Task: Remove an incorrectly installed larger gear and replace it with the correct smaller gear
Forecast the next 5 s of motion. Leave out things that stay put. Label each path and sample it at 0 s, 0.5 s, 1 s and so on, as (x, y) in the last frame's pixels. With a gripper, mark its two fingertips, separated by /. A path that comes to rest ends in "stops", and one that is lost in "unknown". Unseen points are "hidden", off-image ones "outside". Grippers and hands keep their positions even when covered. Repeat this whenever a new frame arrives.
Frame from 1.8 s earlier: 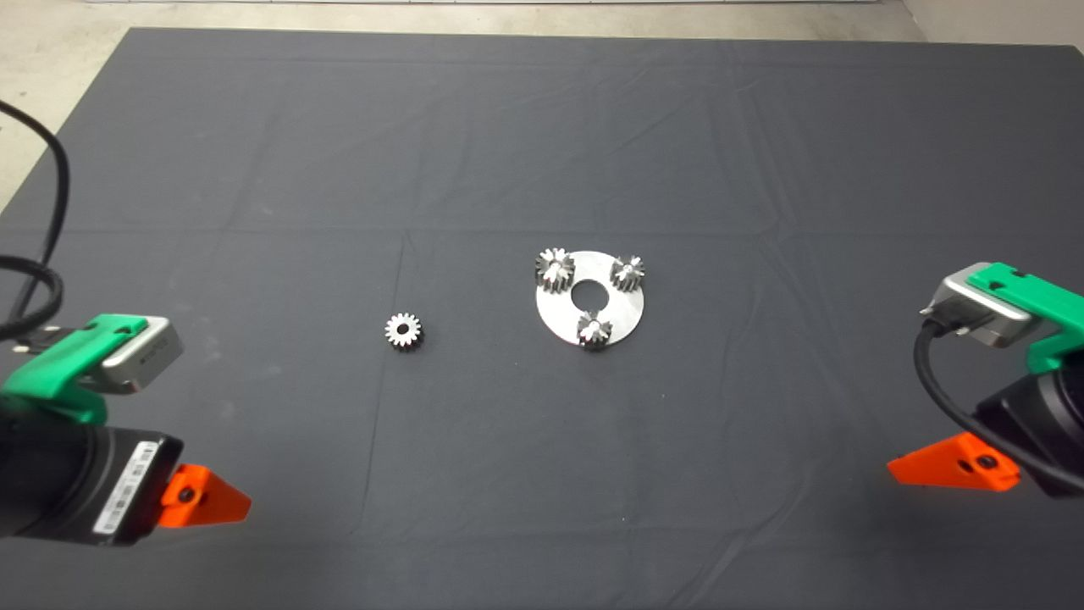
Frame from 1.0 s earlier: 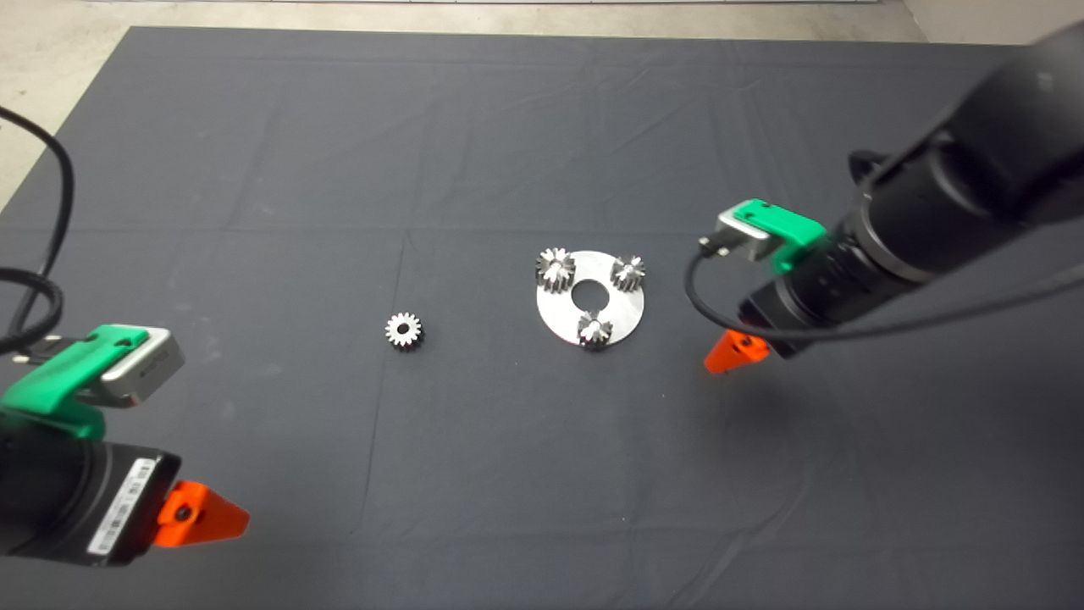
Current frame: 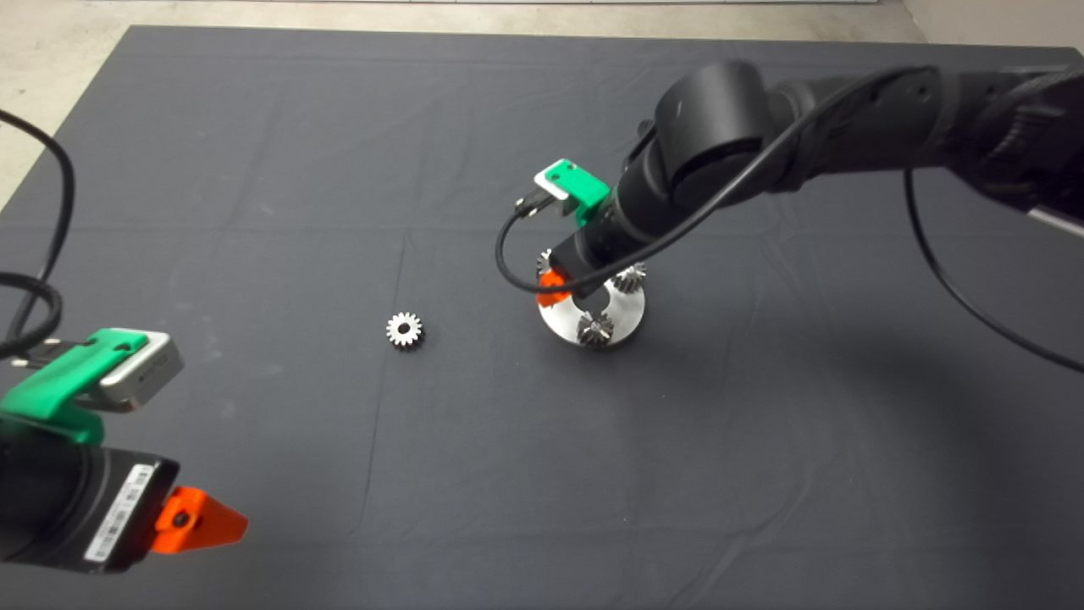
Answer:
robot's right gripper: (548, 295)/(605, 253) (529, 287)/(585, 245) (515, 279)/(572, 241) (514, 277)/(573, 244) (519, 281)/(580, 251) (522, 281)/(579, 254) (533, 286)/(585, 265) (537, 280)/(582, 262) (538, 278)/(578, 262) stops

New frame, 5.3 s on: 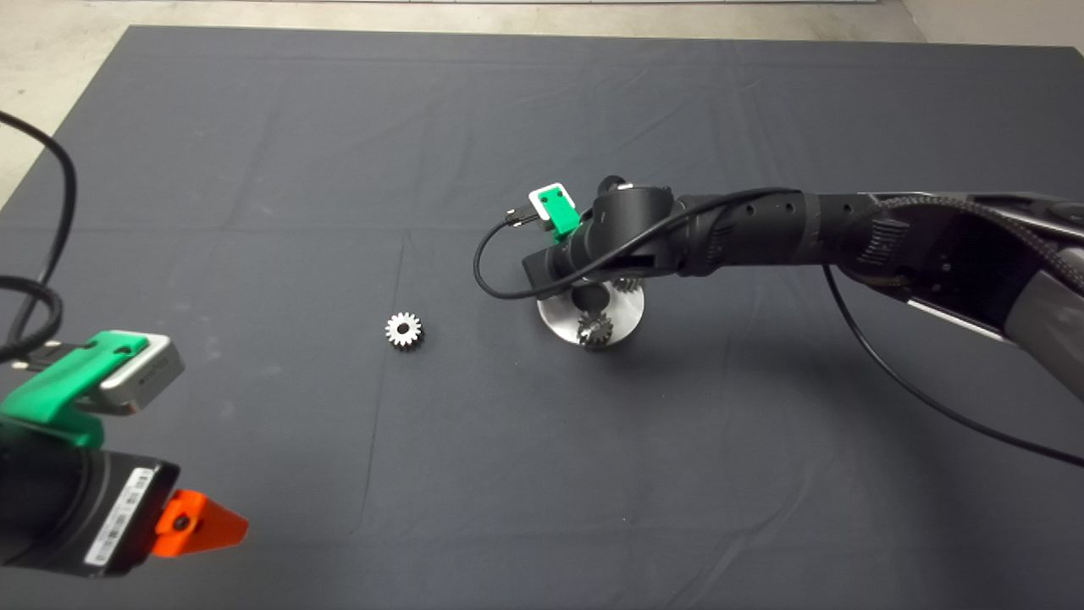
larger silver gear: hidden hidden hidden hidden (678, 264) (750, 290) (769, 356) (764, 381) (769, 386) (781, 394) (789, 395)
robot's left gripper: (105, 513)/(235, 527) (105, 513)/(235, 527) (105, 513)/(235, 526) (108, 512)/(237, 526) (145, 440)/(266, 456) (221, 401)/(322, 411) (300, 376)/(388, 388) (321, 348)/(404, 358) (350, 340)/(424, 348) (352, 336)/(425, 344) (359, 335)/(431, 343)
robot's right gripper: (539, 276)/(570, 264) (539, 276)/(570, 264) (536, 271)/(567, 258) (577, 269)/(609, 255) (657, 253)/(691, 238) (767, 297)/(803, 281) (761, 370)/(794, 355) (754, 392)/(786, 377) (757, 389)/(790, 375) (773, 385)/(809, 371) (772, 393)/(811, 376)

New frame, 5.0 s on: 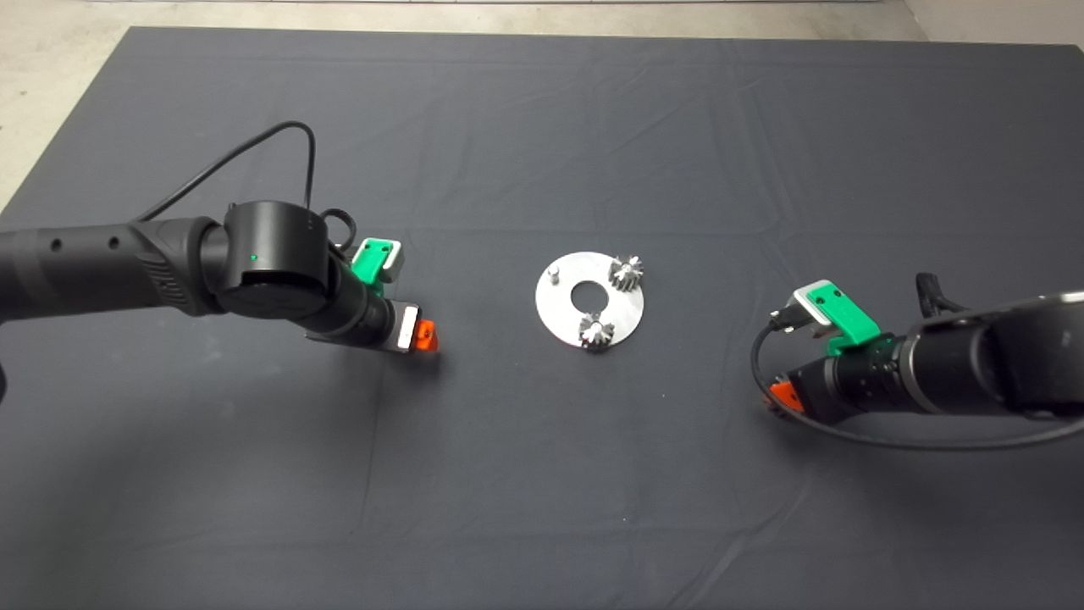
smaller silver gear: hidden hidden hidden hidden (403, 330) (403, 330) (403, 330) (403, 330) (403, 330) (410, 326) (451, 306)
robot's left gripper: (359, 335)/(431, 343) (365, 334)/(436, 342) (372, 334)/(441, 342) (377, 331)/(437, 336) (383, 326)/(435, 332) (386, 328)/(431, 333) (390, 329)/(428, 334) (393, 329)/(424, 333) (395, 329)/(420, 333) (396, 329)/(419, 332) (451, 282)/(475, 288)
robot's right gripper: (772, 393)/(811, 376) (826, 392)/(872, 371) (913, 434)/(968, 412) (956, 432)/(1015, 411) stops

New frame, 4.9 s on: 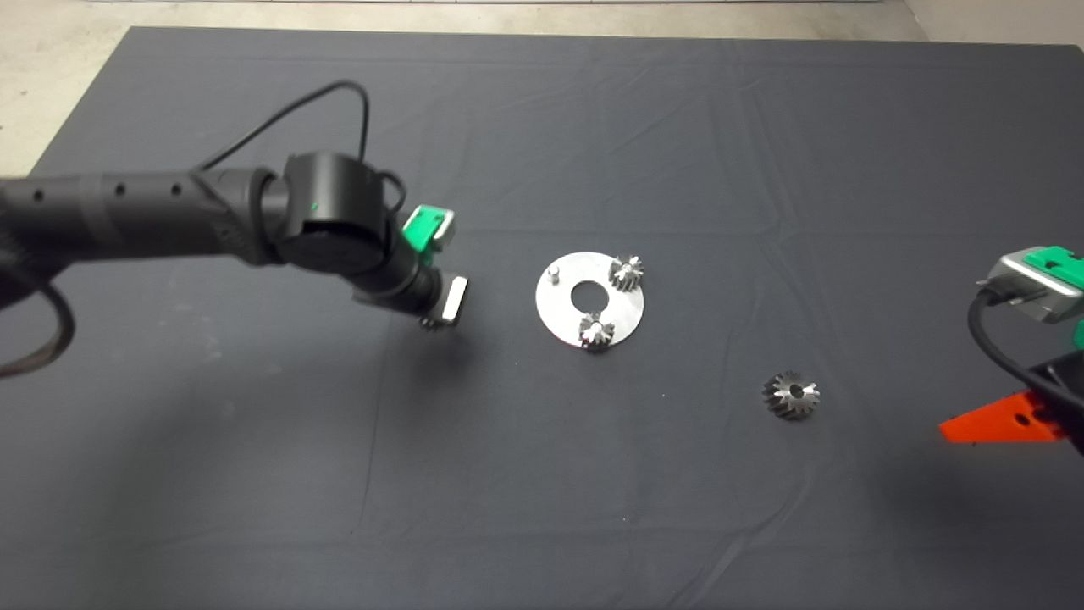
smaller silver gear: (434, 312) (497, 291) (559, 276) (545, 262) (542, 257) (545, 256) stops
robot's left gripper: (423, 311)/(447, 316) (488, 283)/(512, 290) (553, 268)/(577, 275) (534, 252)/(557, 256) (528, 248)/(552, 252) (537, 248)/(560, 252) stops

